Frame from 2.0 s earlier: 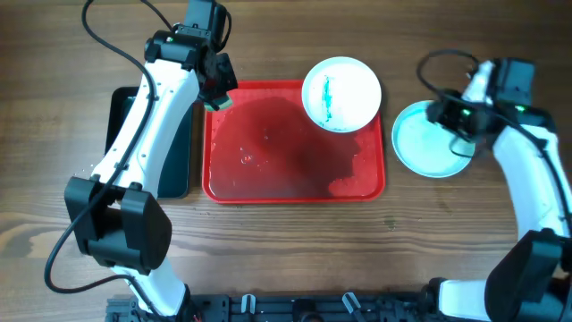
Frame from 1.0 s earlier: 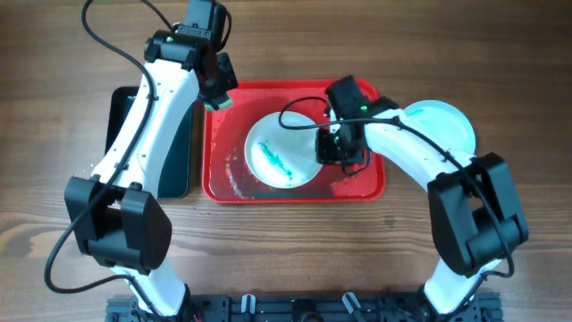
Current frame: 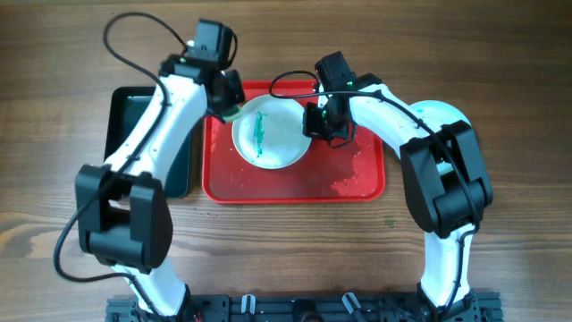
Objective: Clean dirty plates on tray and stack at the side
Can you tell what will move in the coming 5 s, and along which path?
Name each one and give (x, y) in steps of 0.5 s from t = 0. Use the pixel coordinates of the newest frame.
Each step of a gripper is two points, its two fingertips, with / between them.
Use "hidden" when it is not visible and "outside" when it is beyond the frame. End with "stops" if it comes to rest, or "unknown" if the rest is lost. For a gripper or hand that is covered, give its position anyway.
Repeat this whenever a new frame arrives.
white plate: (272, 131) (268, 136) (267, 136) (268, 135) (266, 144) (265, 145) (265, 144) (265, 143) (264, 140) (291, 122) (326, 101)
green sponge: (231, 111) (255, 140) (258, 144) (262, 134) (246, 148) (247, 151) (253, 153) (258, 154) (239, 134) (232, 121) (228, 110)
robot's left gripper: (229, 100)/(229, 100) (258, 129)/(258, 129) (240, 135)/(240, 135) (279, 130)/(279, 130) (239, 137)/(239, 137) (279, 142)/(279, 142) (240, 122)/(240, 122) (262, 157)/(262, 157) (238, 123)/(238, 123) (222, 98)/(222, 98) (225, 96)/(225, 96)
robot's right gripper: (308, 135)/(309, 135) (305, 137)/(306, 137) (304, 137)/(304, 137) (304, 137)/(305, 137) (301, 139)/(301, 139) (304, 141)/(305, 141) (301, 142)/(301, 142) (300, 145)/(301, 146) (301, 144)/(301, 144) (341, 122)/(342, 122) (357, 102)/(357, 102)

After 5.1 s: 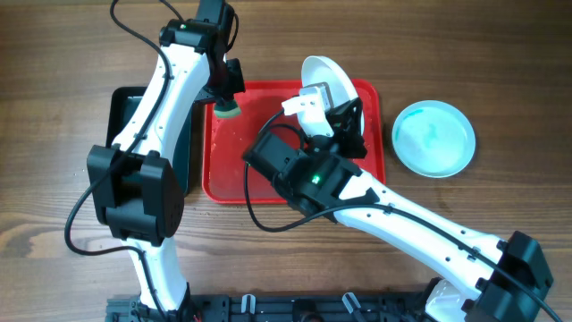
white plate: (333, 97) (286, 132) (269, 140) (275, 130) (278, 131) (289, 125) (303, 117) (319, 106) (332, 102) (322, 138) (416, 131)
green sponge: (227, 108) (227, 108) (228, 108) (247, 120) (271, 147) (261, 137) (243, 117) (230, 102) stops
robot's left gripper: (225, 96)/(225, 96) (225, 96)/(225, 96) (226, 96)/(226, 96) (246, 103)/(247, 103) (273, 150)/(273, 150) (243, 120)/(243, 120) (224, 85)/(224, 85) (229, 89)/(229, 89) stops
robot's right gripper: (358, 100)/(358, 100) (310, 143)/(313, 143) (295, 127)/(301, 125) (315, 135)/(315, 135) (315, 135)/(315, 135) (312, 135)/(313, 135) (306, 139)/(308, 139) (359, 100)/(359, 100) (362, 89)/(362, 89) (348, 119)/(348, 119) (462, 149)/(462, 149)

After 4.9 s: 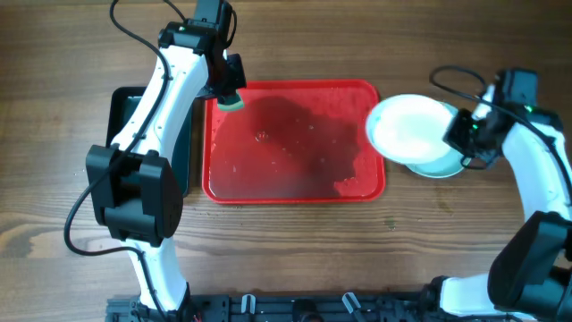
white plate: (410, 129) (433, 139) stops
green sponge: (230, 102) (218, 104) (168, 120) (159, 141) (160, 136) stops
robot's left gripper: (229, 89)/(229, 89) (229, 89)/(229, 89) (158, 111)/(158, 111) (132, 119)/(175, 109) (122, 88)/(171, 78) (122, 89)/(171, 78) (123, 89)/(171, 78) (118, 81)/(170, 74) (144, 156)/(193, 155) (148, 171)/(195, 169) (148, 171)/(195, 169)
robot's right gripper: (450, 139)/(451, 139) (461, 152)/(479, 166) (378, 117)/(403, 121) (372, 125)/(399, 128) (420, 134)/(470, 135) (409, 152)/(463, 139) (391, 171)/(437, 159) stops

